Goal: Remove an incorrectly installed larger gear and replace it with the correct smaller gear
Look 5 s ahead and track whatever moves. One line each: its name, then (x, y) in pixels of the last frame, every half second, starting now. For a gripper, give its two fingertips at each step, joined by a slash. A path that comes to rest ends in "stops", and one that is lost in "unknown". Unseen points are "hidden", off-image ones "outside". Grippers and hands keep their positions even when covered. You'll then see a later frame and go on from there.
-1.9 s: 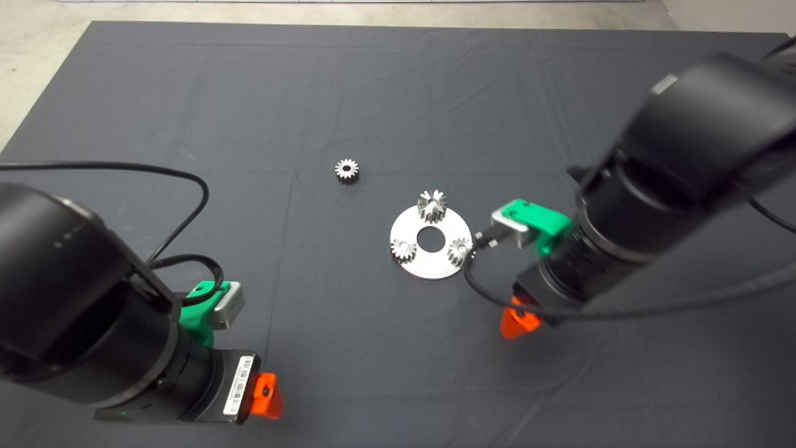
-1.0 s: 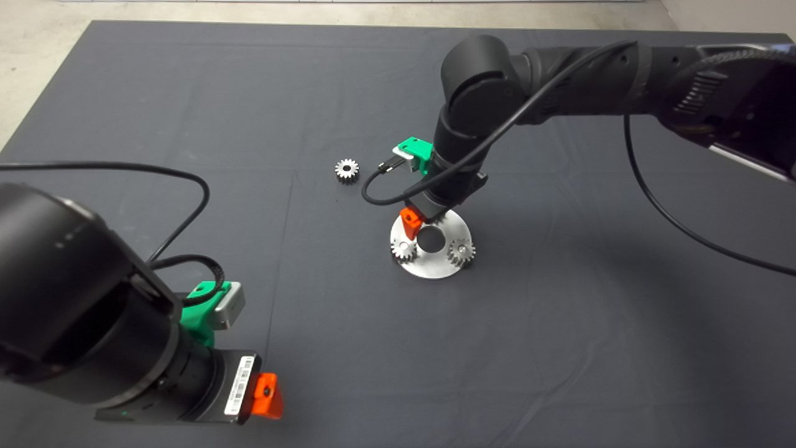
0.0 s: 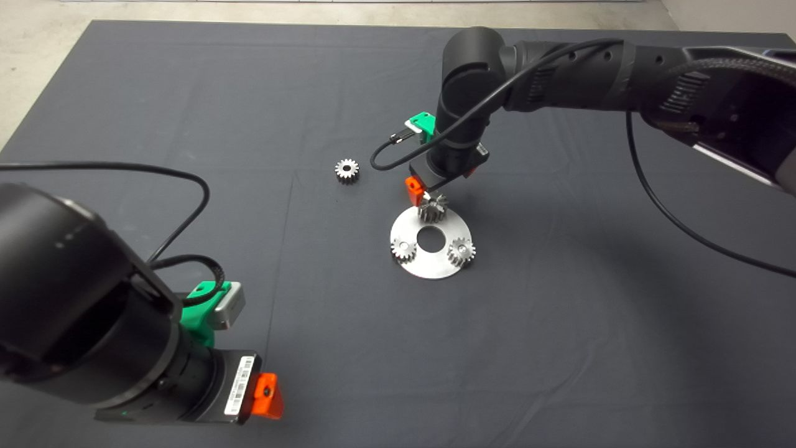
robot's right gripper: (419, 203)/(462, 178) (421, 204)/(465, 181) (417, 211)/(460, 188) (417, 220)/(459, 197) (420, 220)/(458, 200) (422, 219)/(456, 201) (424, 218)/(454, 202) (426, 216)/(451, 203) stops

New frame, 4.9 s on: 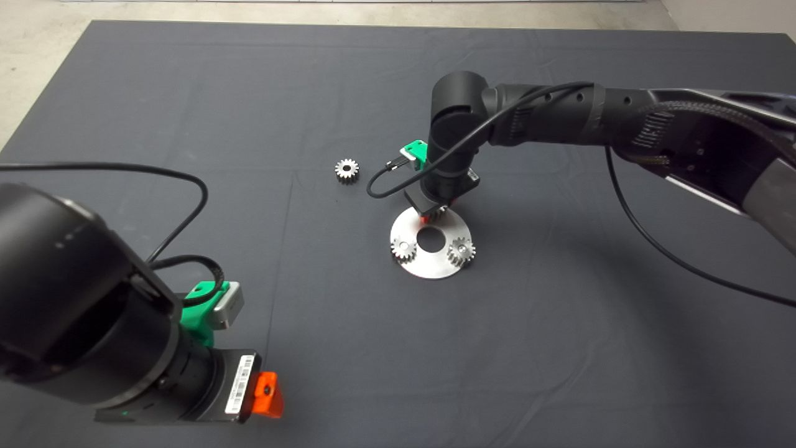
large steel gear: (432, 207) (429, 203) (428, 202) (427, 200) (427, 199) (426, 197) (424, 187) (454, 175) hidden hidden hidden
robot's right gripper: (425, 216)/(446, 204) (422, 213)/(443, 201) (420, 207)/(440, 196) (420, 207)/(439, 196) (420, 207)/(439, 196) (418, 205)/(437, 193) (416, 198)/(435, 185) (426, 181)/(446, 168) (510, 186)/(530, 175) (539, 205)/(559, 194) (535, 229)/(554, 217)

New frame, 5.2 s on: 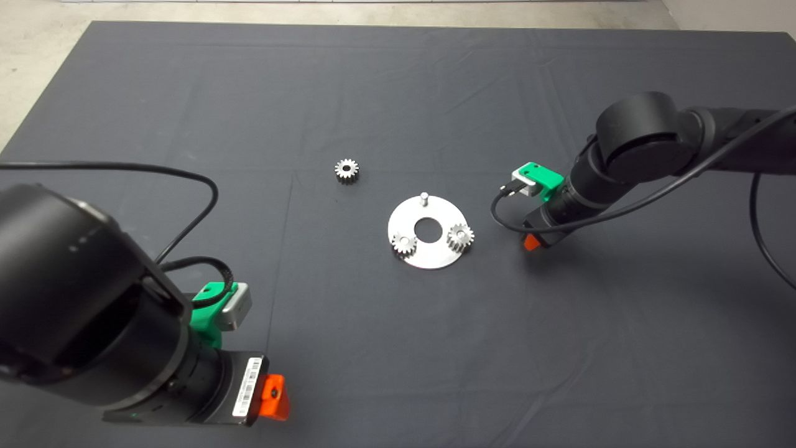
robot's left gripper: (187, 416)/(278, 413) (187, 416)/(278, 413) (187, 416)/(278, 413) (187, 416)/(278, 413) (186, 416)/(278, 413) (185, 416)/(277, 413) (200, 351)/(280, 350) (228, 288)/(298, 288) (270, 242)/(334, 245) (272, 217)/(333, 217) (289, 207)/(343, 203)
robot's right gripper: (533, 243)/(551, 231) (531, 261)/(549, 249) (528, 265)/(547, 253) (527, 265)/(546, 252) (525, 270)/(546, 255) (529, 266)/(555, 247) (547, 214)/(581, 188) (558, 223)/(602, 193) (559, 228)/(609, 194) (589, 236)/(641, 201) (612, 225)/(668, 183)

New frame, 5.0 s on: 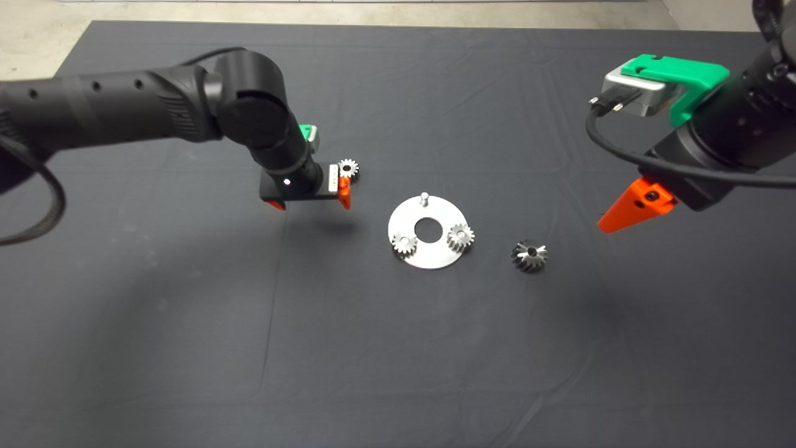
robot's left gripper: (289, 207)/(343, 203) (319, 199)/(367, 196) (319, 186)/(366, 184) (312, 176)/(358, 177) (326, 164)/(374, 168) (325, 161)/(372, 165) (321, 159)/(368, 164) (316, 158)/(362, 163) (319, 163)/(365, 168) (321, 168)/(367, 173) (326, 168)/(368, 172)
robot's right gripper: (612, 225)/(668, 183) (633, 270)/(684, 217) (635, 276)/(685, 222) stops

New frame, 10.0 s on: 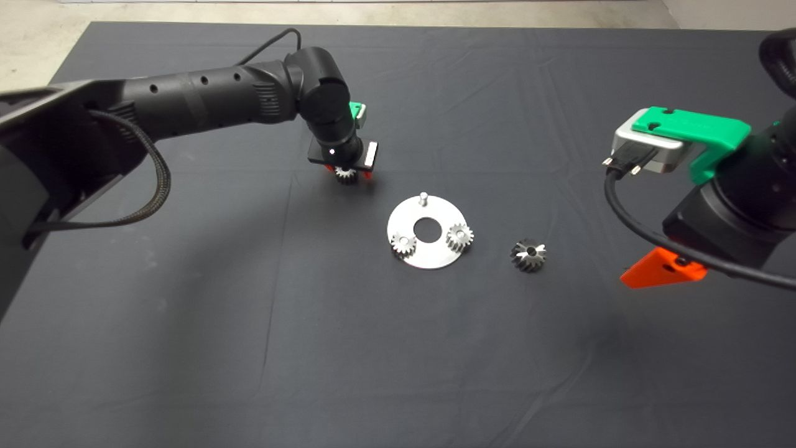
small silver gear: (347, 171) (347, 171) (347, 171) (347, 171) (347, 171) (346, 172) (345, 173) (360, 162) (387, 150) (402, 152) (415, 156)
robot's left gripper: (340, 172)/(367, 175) (338, 175)/(365, 178) (339, 176)/(364, 179) (341, 176)/(361, 179) (342, 176)/(360, 179) (340, 176)/(357, 178) (340, 176)/(355, 178) (359, 163)/(375, 167) (383, 142)/(400, 148) (410, 165)/(427, 172) (429, 165)/(446, 171)

